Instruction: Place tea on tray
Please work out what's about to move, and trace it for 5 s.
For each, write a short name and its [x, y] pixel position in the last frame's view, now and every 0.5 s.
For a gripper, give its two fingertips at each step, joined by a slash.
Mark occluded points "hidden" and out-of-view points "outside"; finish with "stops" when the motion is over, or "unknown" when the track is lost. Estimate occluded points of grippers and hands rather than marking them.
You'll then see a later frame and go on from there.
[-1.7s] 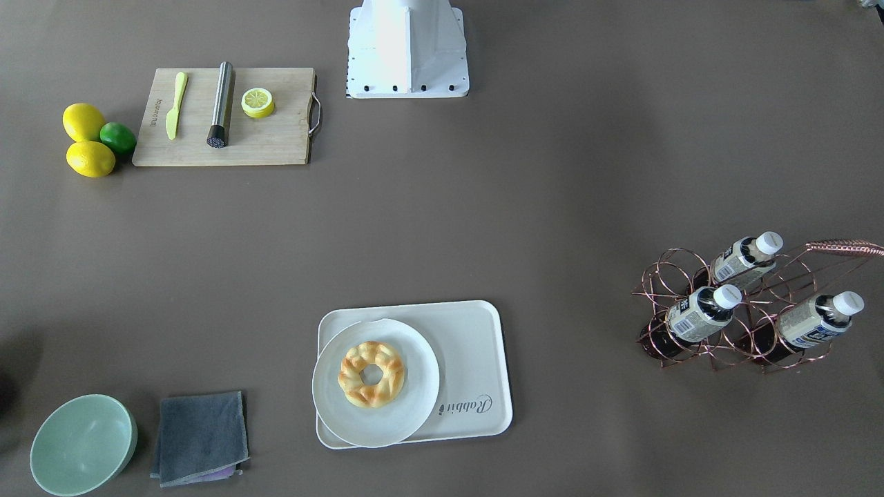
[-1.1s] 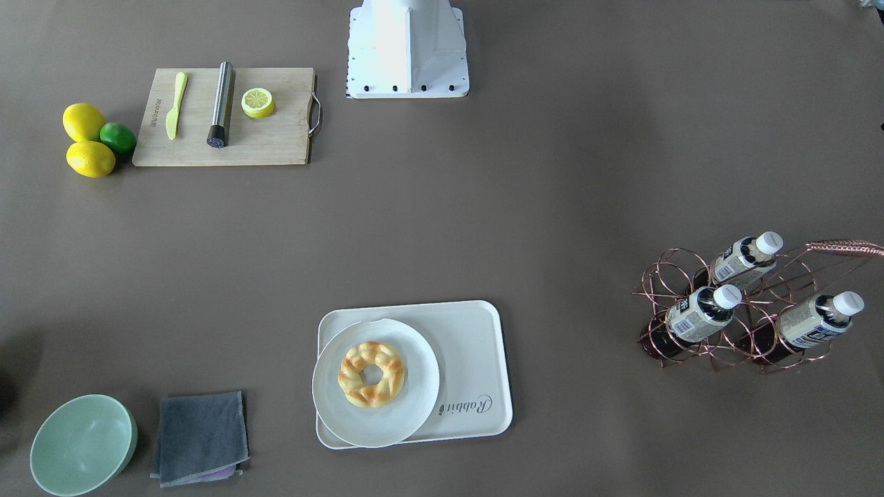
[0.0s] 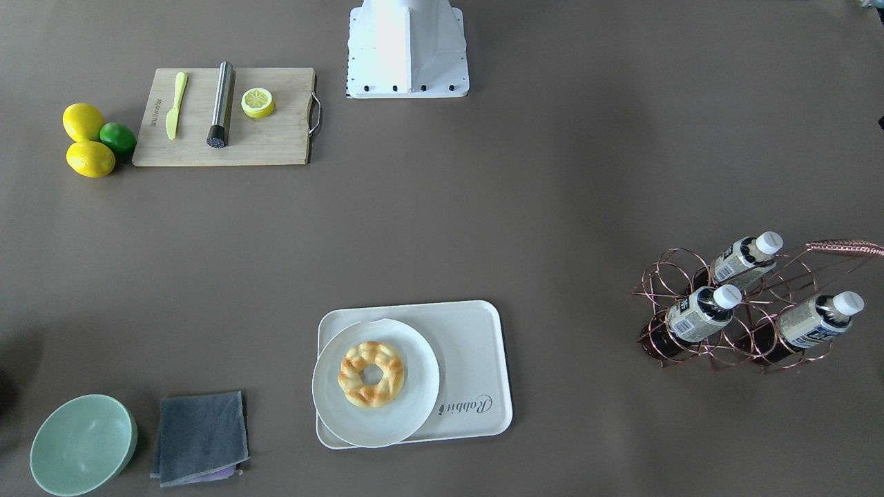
tea bottle with white cap: [729, 268] [729, 268] [729, 268] [729, 268] [729, 268] [729, 268] [729, 268] [729, 268] [742, 258] [757, 246] [697, 224]
robot's left gripper: outside outside outside/[883, 126] outside/[883, 126] outside/[834, 159] [834, 206]/[777, 201] [805, 238]/[748, 233] [792, 247]/[739, 242] [772, 249]/[752, 247] [791, 233]/[769, 231] [843, 167]/[816, 166]

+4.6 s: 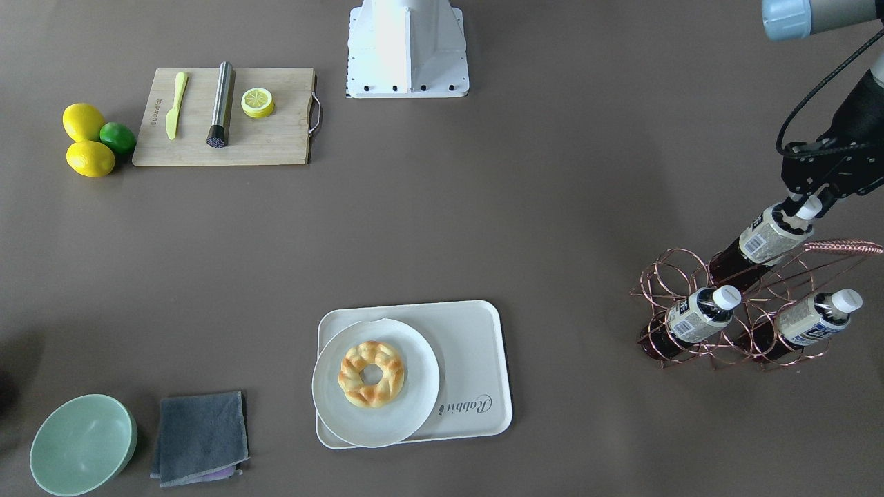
tea bottle with white cap: [761, 243] [673, 217] [585, 192] [501, 169] [459, 173] [417, 178] stops
robot's left gripper: [806, 218]/[782, 217] [839, 148]/[812, 148] [680, 116]/[656, 115] [521, 136]/[498, 135] [446, 153]/[425, 151] [427, 156]/[407, 154] [423, 154]/[404, 151] [427, 154]/[396, 149] [471, 148]/[415, 137] [594, 163]/[534, 151] [726, 171]/[662, 160]
robot's right gripper: outside outside outside outside outside outside outside outside outside [86, 159]/[26, 172] [318, 129]/[262, 136]

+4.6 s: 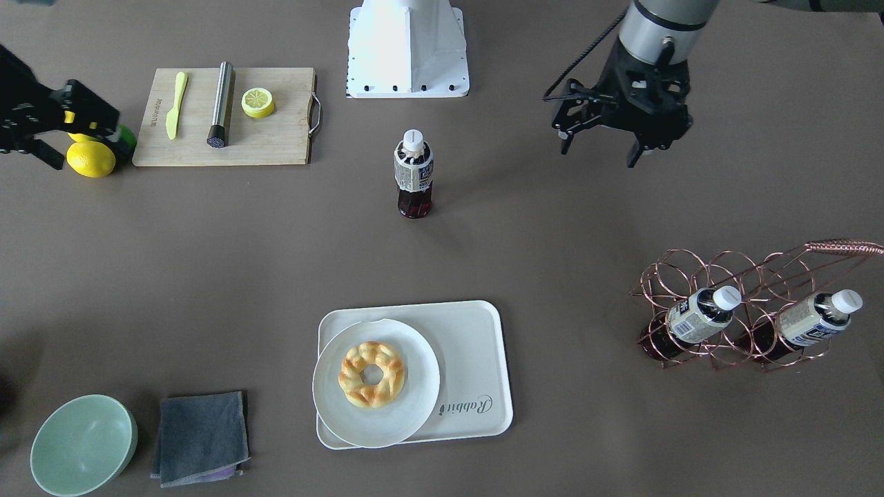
tea bottle with white cap: [413, 175] [413, 175] [413, 175] [414, 176] [415, 176] [416, 176] [427, 203] [449, 262] [469, 318] [467, 335] [465, 343]
robot's left gripper: [629, 165]/[569, 153] [758, 171]/[693, 160] [810, 165]/[744, 154] [813, 163]/[747, 152] [814, 163]/[747, 152] [814, 163]/[747, 152] [816, 161]/[749, 151] [863, 138]/[798, 131] [878, 132]/[815, 126] stops
robot's right gripper: [157, 153]/[98, 163] [353, 123]/[298, 129] [427, 126]/[375, 128] [432, 133]/[390, 134] [428, 142]/[392, 143] [429, 147]/[399, 148] [428, 149]/[407, 150] [451, 212]/[429, 212] [488, 294]/[464, 293] [488, 322]/[464, 321] [490, 325]/[467, 323]

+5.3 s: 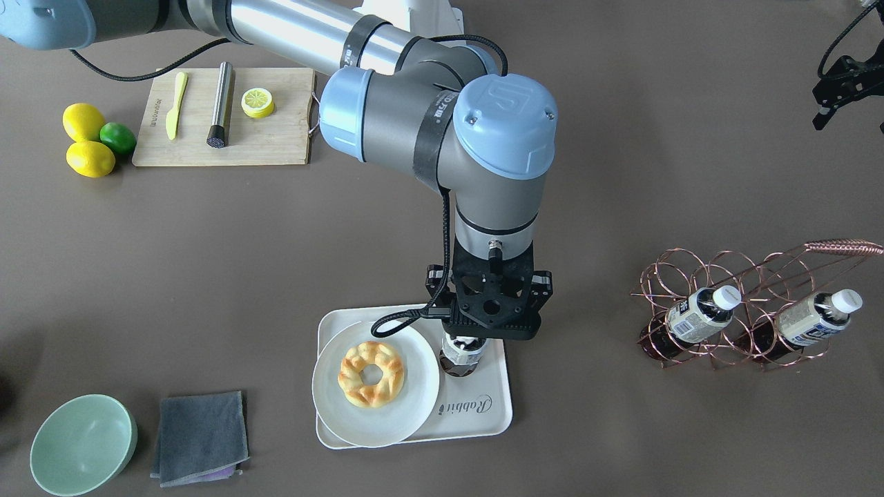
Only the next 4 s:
robot's left gripper: [883, 132]/[819, 126] [876, 127]/[814, 121] [882, 97]/[819, 91] outside/[832, 86] outside/[881, 92] outside outside/[883, 96] outside outside
robot's right gripper: [499, 323]/[464, 321] [479, 294]/[407, 292] [267, 242]/[193, 251] [60, 206]/outside outside outside outside stops

